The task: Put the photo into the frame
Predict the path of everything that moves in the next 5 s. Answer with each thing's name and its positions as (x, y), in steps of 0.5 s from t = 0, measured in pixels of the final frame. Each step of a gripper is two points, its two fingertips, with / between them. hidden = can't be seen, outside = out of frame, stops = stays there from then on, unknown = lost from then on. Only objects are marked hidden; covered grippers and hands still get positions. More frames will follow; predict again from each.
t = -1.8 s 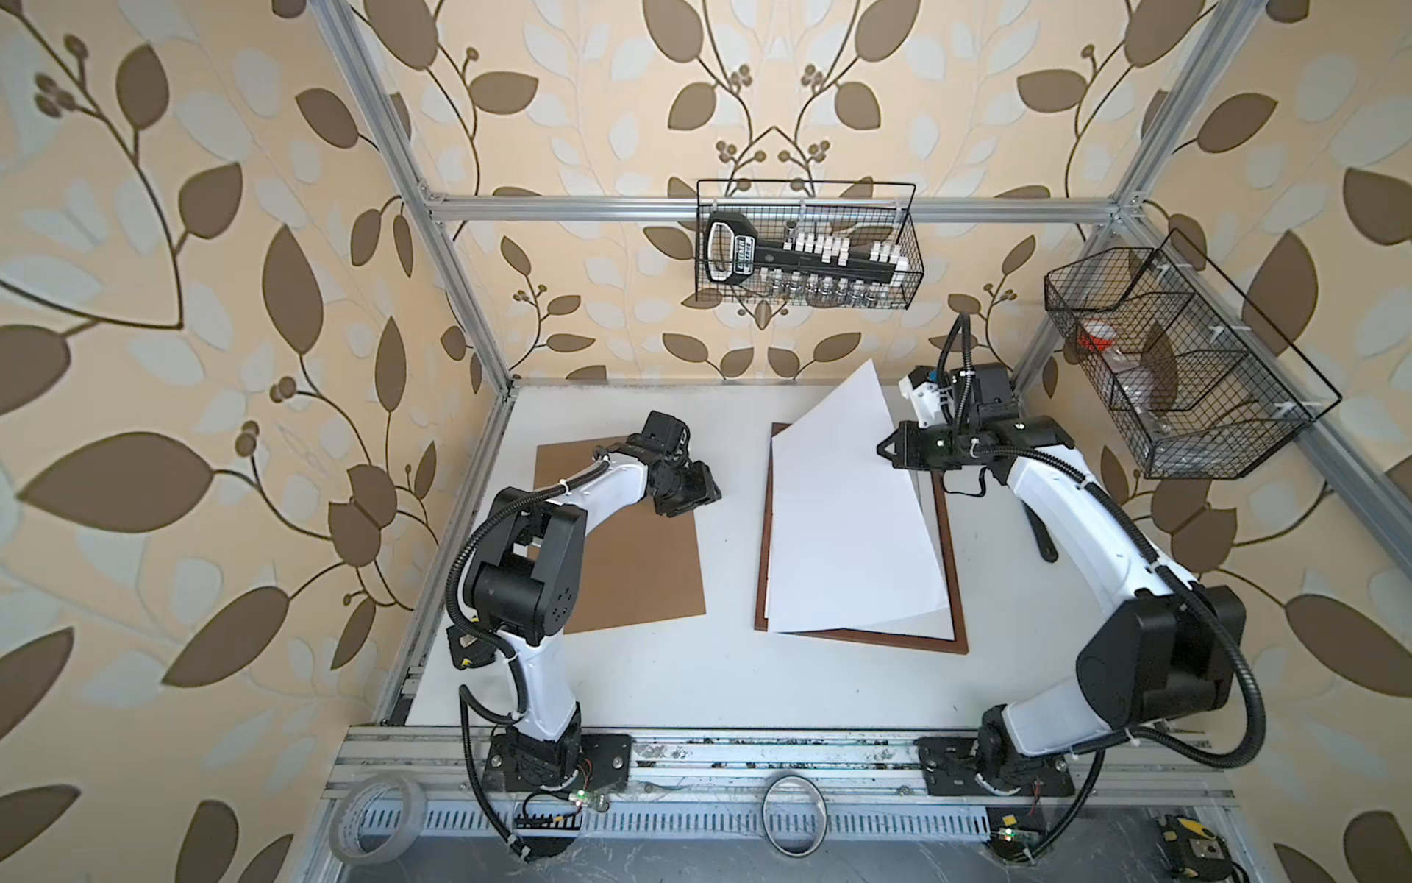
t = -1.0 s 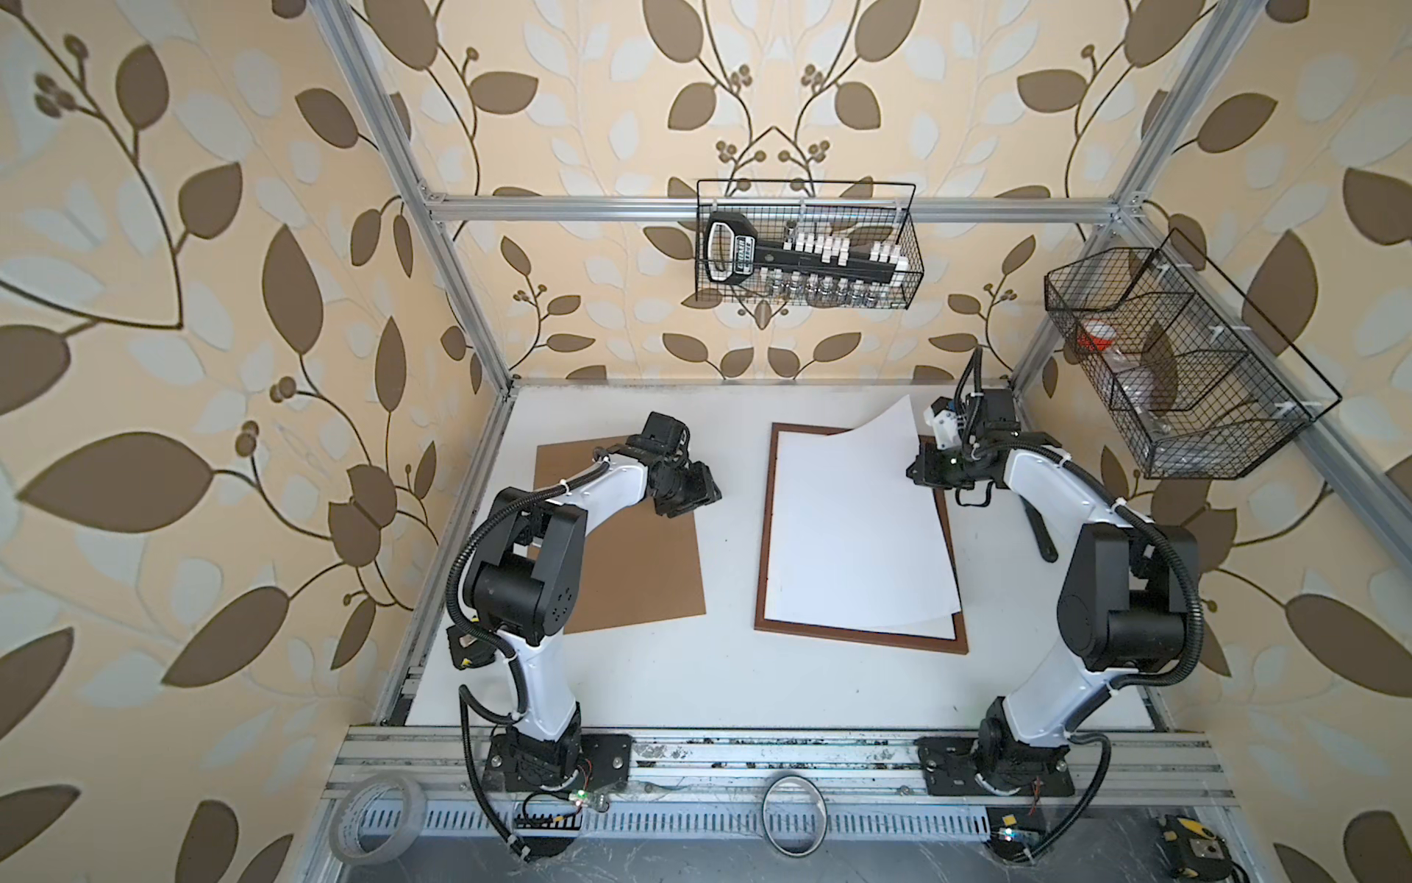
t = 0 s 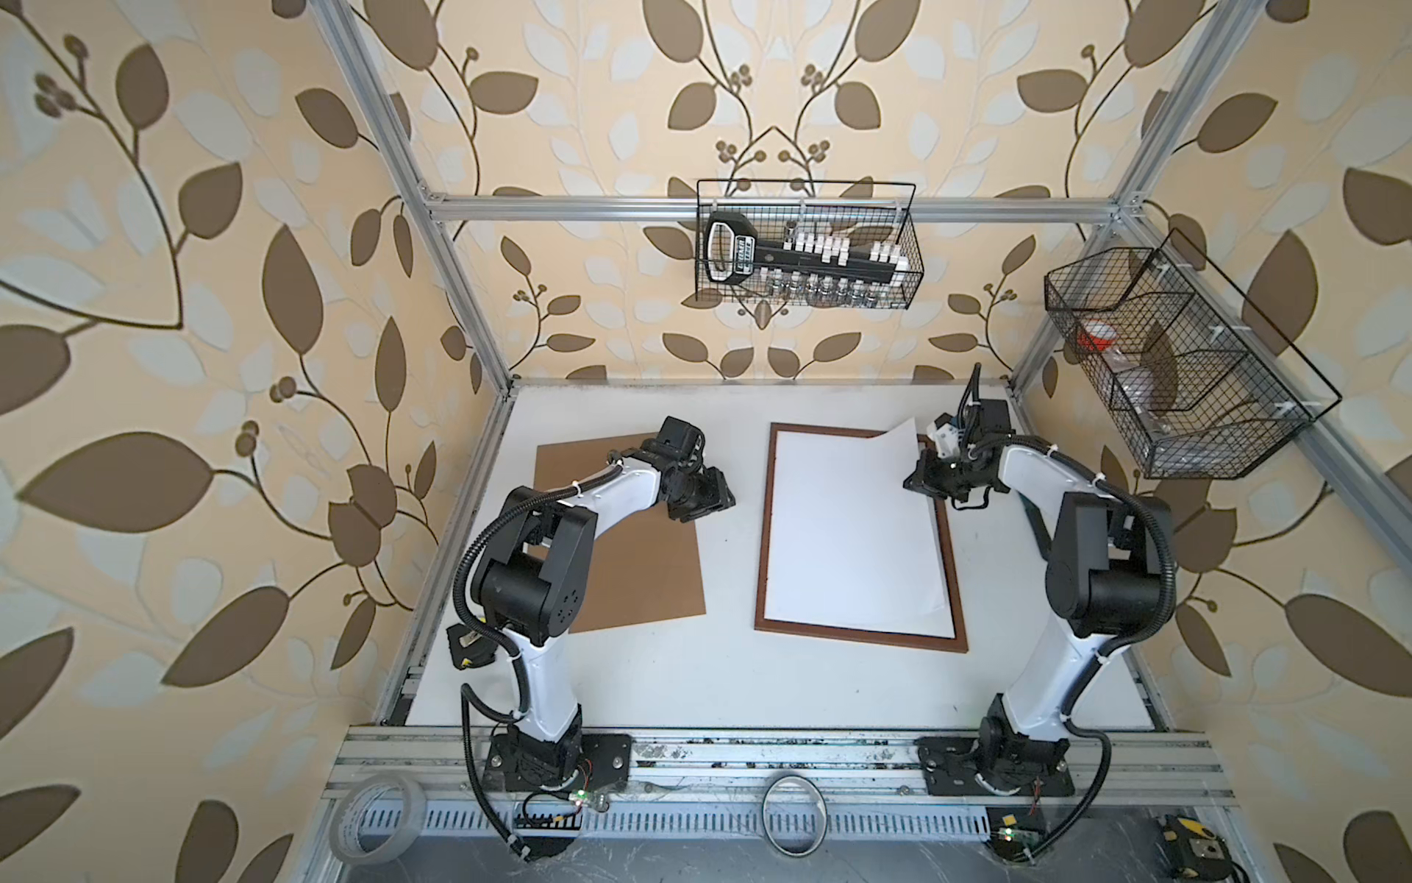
brown backing board: (611, 530) (611, 530) (611, 530) (611, 530) (611, 530) (611, 530) (611, 530) (611, 530) (622, 526) (640, 521) (645, 521)
left gripper: (735, 499)/(730, 506) (735, 499)/(730, 506) (739, 501)/(735, 508) (777, 517)/(772, 525) (778, 518)/(773, 527) (702, 513)/(696, 522) (627, 508)/(620, 517) (587, 527)/(580, 536) (578, 539)/(572, 547) (603, 538)/(597, 547) (605, 537)/(599, 546)
right gripper: (902, 481)/(905, 488) (905, 477)/(909, 483) (944, 466)/(946, 488) (933, 508)/(940, 519) (892, 499)/(899, 508) (816, 513)/(821, 523) (739, 528)/(744, 539) (694, 541)/(698, 551) (677, 549)/(681, 558) (688, 545)/(693, 553) (677, 538)/(682, 545)

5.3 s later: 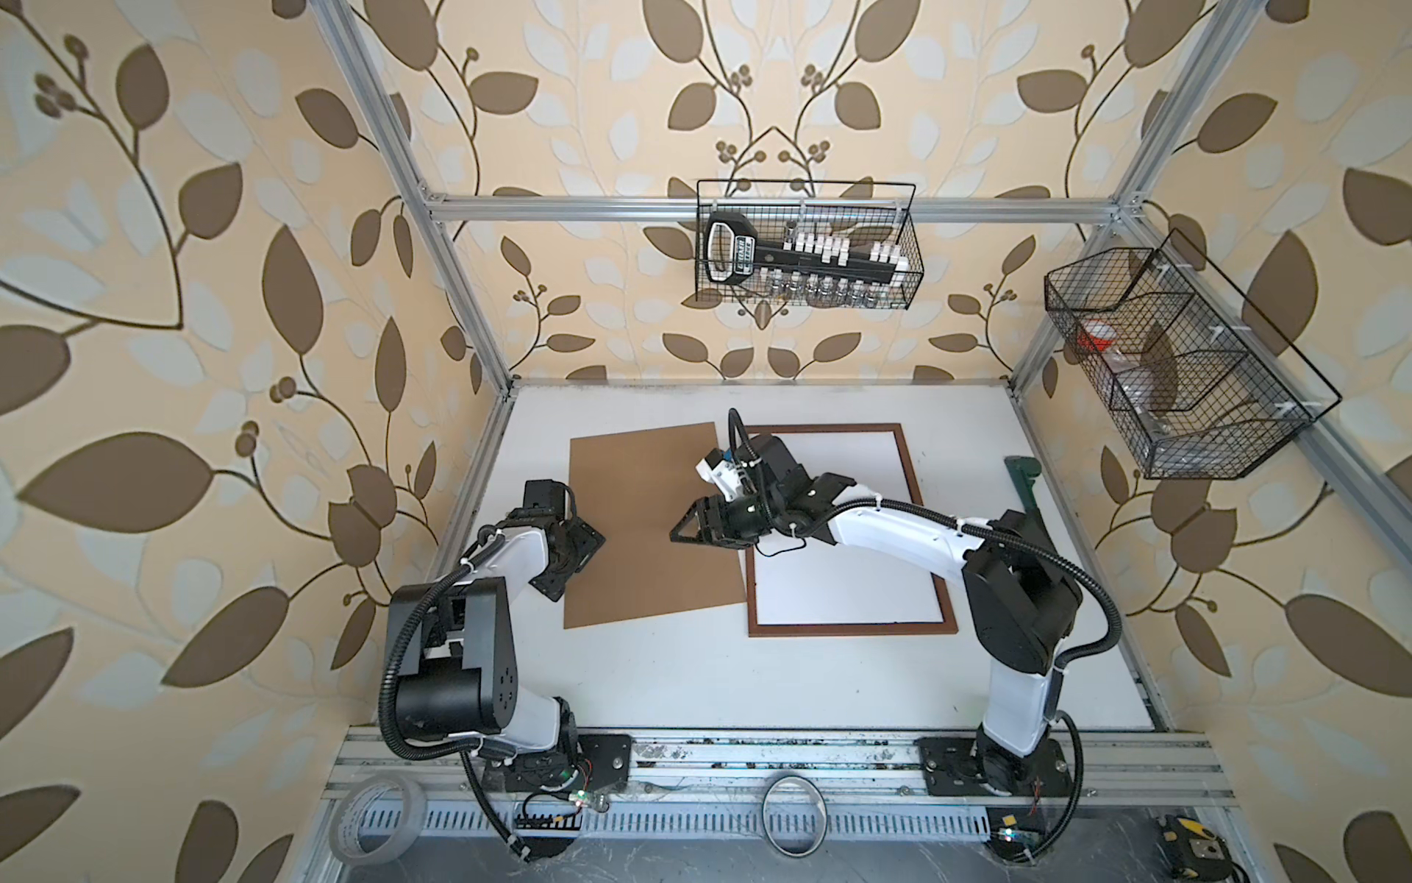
white photo sheet: (838, 523) (845, 522) (852, 521) (856, 521) (856, 521) (858, 521) stops
wooden picture frame: (838, 523) (845, 522) (852, 521) (856, 521) (856, 521) (858, 521) stops
right gripper: (671, 534)/(675, 541) (681, 542)/(685, 549) (691, 549)/(695, 558) (686, 551)/(691, 558) (689, 554)/(695, 562) (717, 567)/(722, 576) (712, 570)/(718, 576) (705, 567)/(712, 572) (712, 568)/(719, 575) (730, 576)/(737, 585) (716, 573)/(740, 588)

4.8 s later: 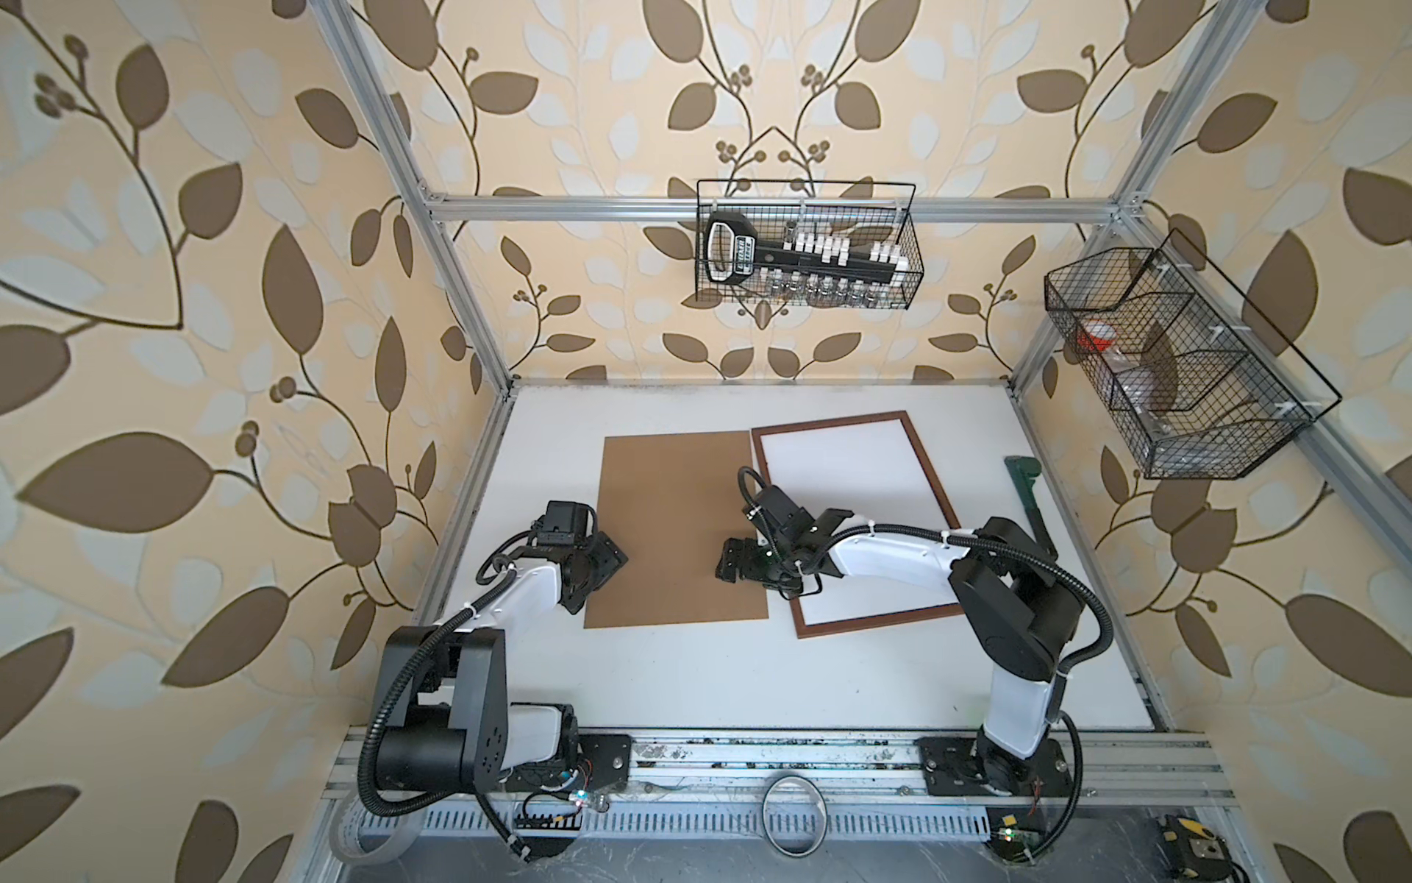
brown backing board: (675, 525) (673, 530) (679, 539) (677, 538) (671, 535) (667, 529) (672, 522) (667, 517) (697, 482) (790, 374) (827, 324)
left gripper: (627, 556)/(620, 565) (622, 561)/(615, 570) (618, 565)/(611, 574) (618, 565)/(611, 574) (617, 569)/(611, 578) (621, 574)/(614, 583) (632, 574)/(625, 583) (637, 578)/(630, 587) (620, 548)/(614, 557) (671, 548)/(665, 555) (775, 564)/(769, 569)
right gripper: (715, 574)/(730, 583) (717, 573)/(757, 597) (719, 587)/(757, 616) (722, 587)/(754, 611) (722, 581)/(748, 600) (716, 566)/(735, 580) (709, 557)/(717, 565) (720, 547)/(726, 553) (752, 528)/(757, 535) (850, 471)/(854, 478) (884, 441)/(889, 448)

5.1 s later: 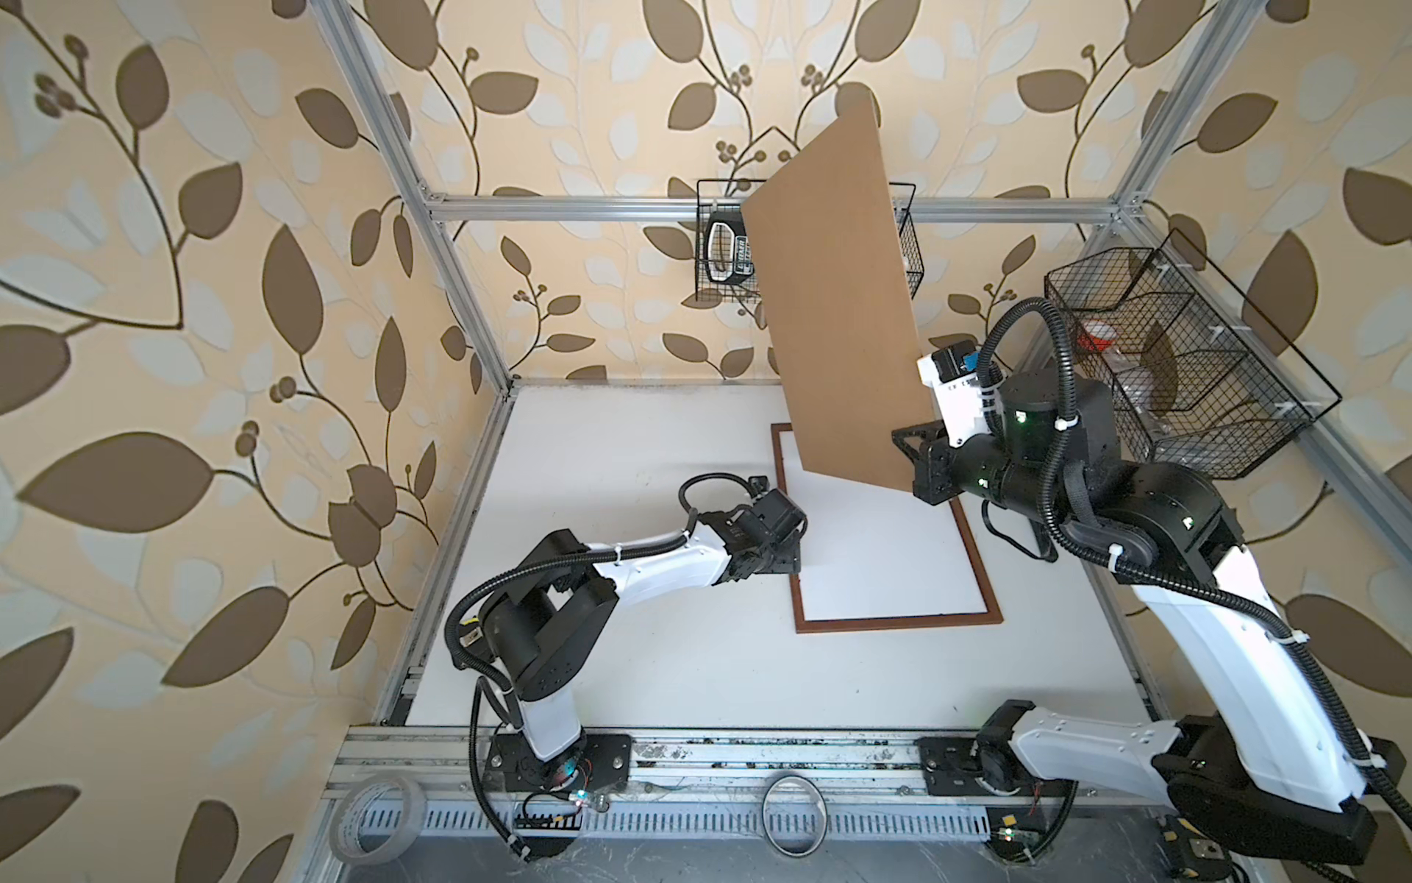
white photo sheet: (871, 519) (871, 519) (863, 521) (800, 538) (755, 545) stops
wooden picture frame: (871, 519) (871, 519) (863, 521) (800, 538) (755, 545) stops
brown backing board: (834, 313) (839, 304) (833, 319) (821, 348) (791, 442) (782, 504) (771, 518) (760, 532) stops
left gripper: (797, 567)/(790, 572) (806, 564)/(800, 568) (800, 561)/(793, 566) (730, 567)/(724, 572) (688, 578)/(681, 585) (679, 571)/(672, 577) (652, 535)/(646, 542) (659, 536)/(652, 545) stops
right gripper: (891, 435)/(896, 441) (894, 430)/(899, 436) (888, 436)/(892, 443) (871, 457)/(876, 464) (840, 524)/(845, 531) (833, 566)/(838, 572) (823, 575)/(827, 581) (813, 586)/(818, 592) stops

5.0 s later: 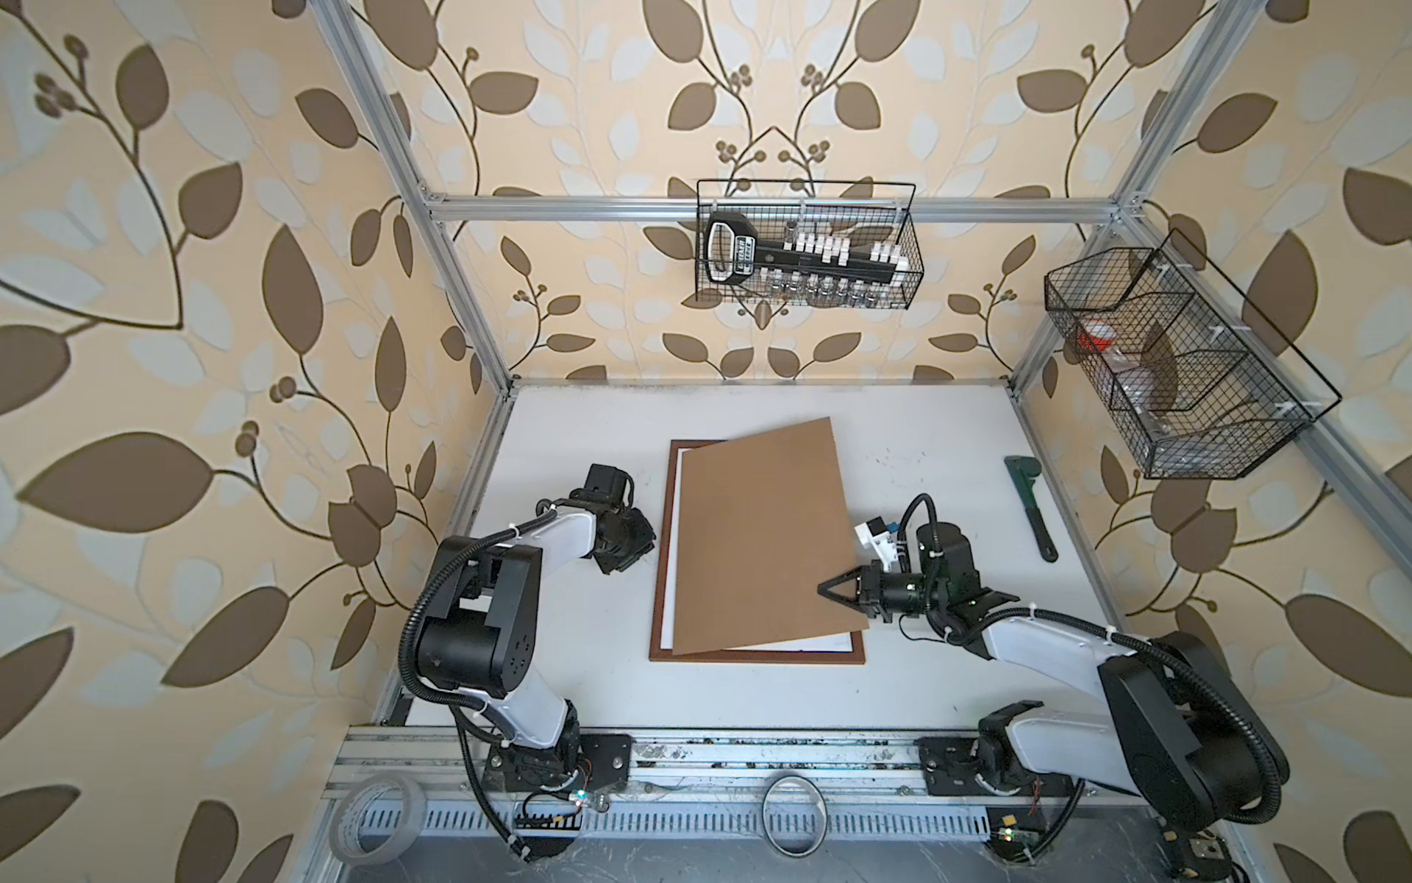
left gripper: (655, 545)/(649, 554) (658, 544)/(651, 553) (660, 544)/(653, 553) (662, 543)/(656, 552) (665, 543)/(659, 552) (666, 543)/(660, 552) (665, 546)/(658, 555) (667, 538)/(660, 547) (674, 528)/(667, 537) (678, 516)/(671, 525) (679, 500)/(672, 509)
right gripper: (816, 587)/(821, 594) (814, 587)/(818, 594) (812, 587)/(816, 594) (809, 586)/(817, 594) (808, 582)/(829, 594) (814, 575)/(838, 586) (830, 561)/(846, 571) (833, 565)/(841, 574) (824, 574)/(831, 582) (819, 554)/(825, 561) (816, 518)/(821, 526)

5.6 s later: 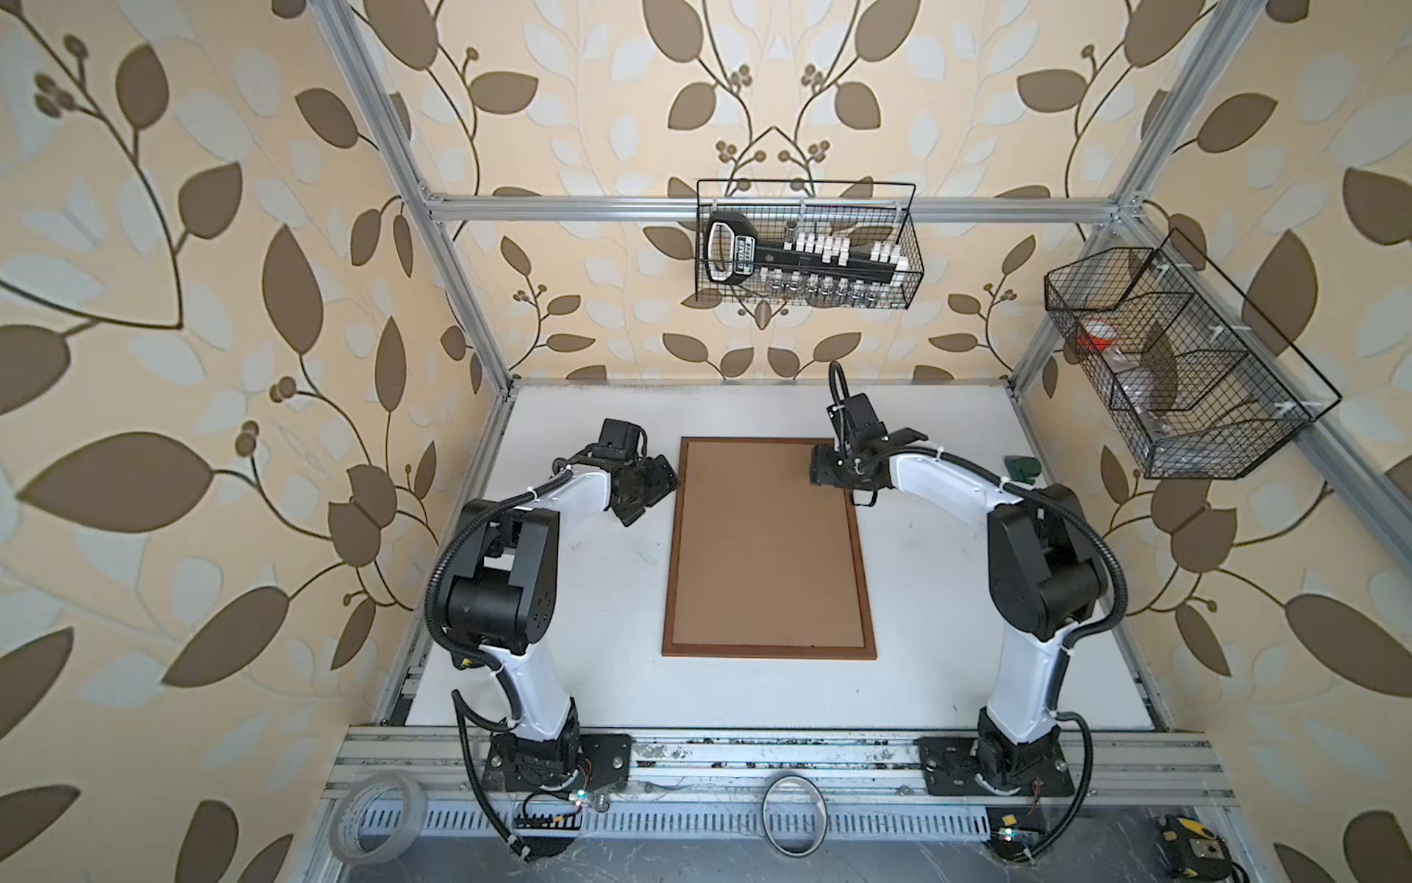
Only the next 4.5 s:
wooden picture frame: (766, 541) (766, 541) (766, 541) (766, 541) (761, 539) (748, 543) (737, 553) stops
brown backing board: (766, 541) (766, 541) (766, 541) (766, 541) (761, 539) (748, 543) (737, 553) stops
left gripper: (680, 481)/(673, 490) (680, 484)/(673, 493) (680, 486)/(673, 494) (682, 483)/(676, 492) (700, 466)/(694, 474) (722, 449)/(715, 456) (707, 471)/(700, 479) (642, 530)/(635, 539) (652, 544)/(645, 553) (657, 541)/(651, 550)
right gripper: (812, 475)/(816, 483) (769, 478)/(774, 487) (761, 479)/(765, 488) (789, 484)/(794, 493) (829, 511)/(835, 520) (805, 551)/(814, 559) (797, 559)/(804, 566) (803, 499)/(808, 508) (791, 501)/(798, 510) (788, 501)/(794, 510)

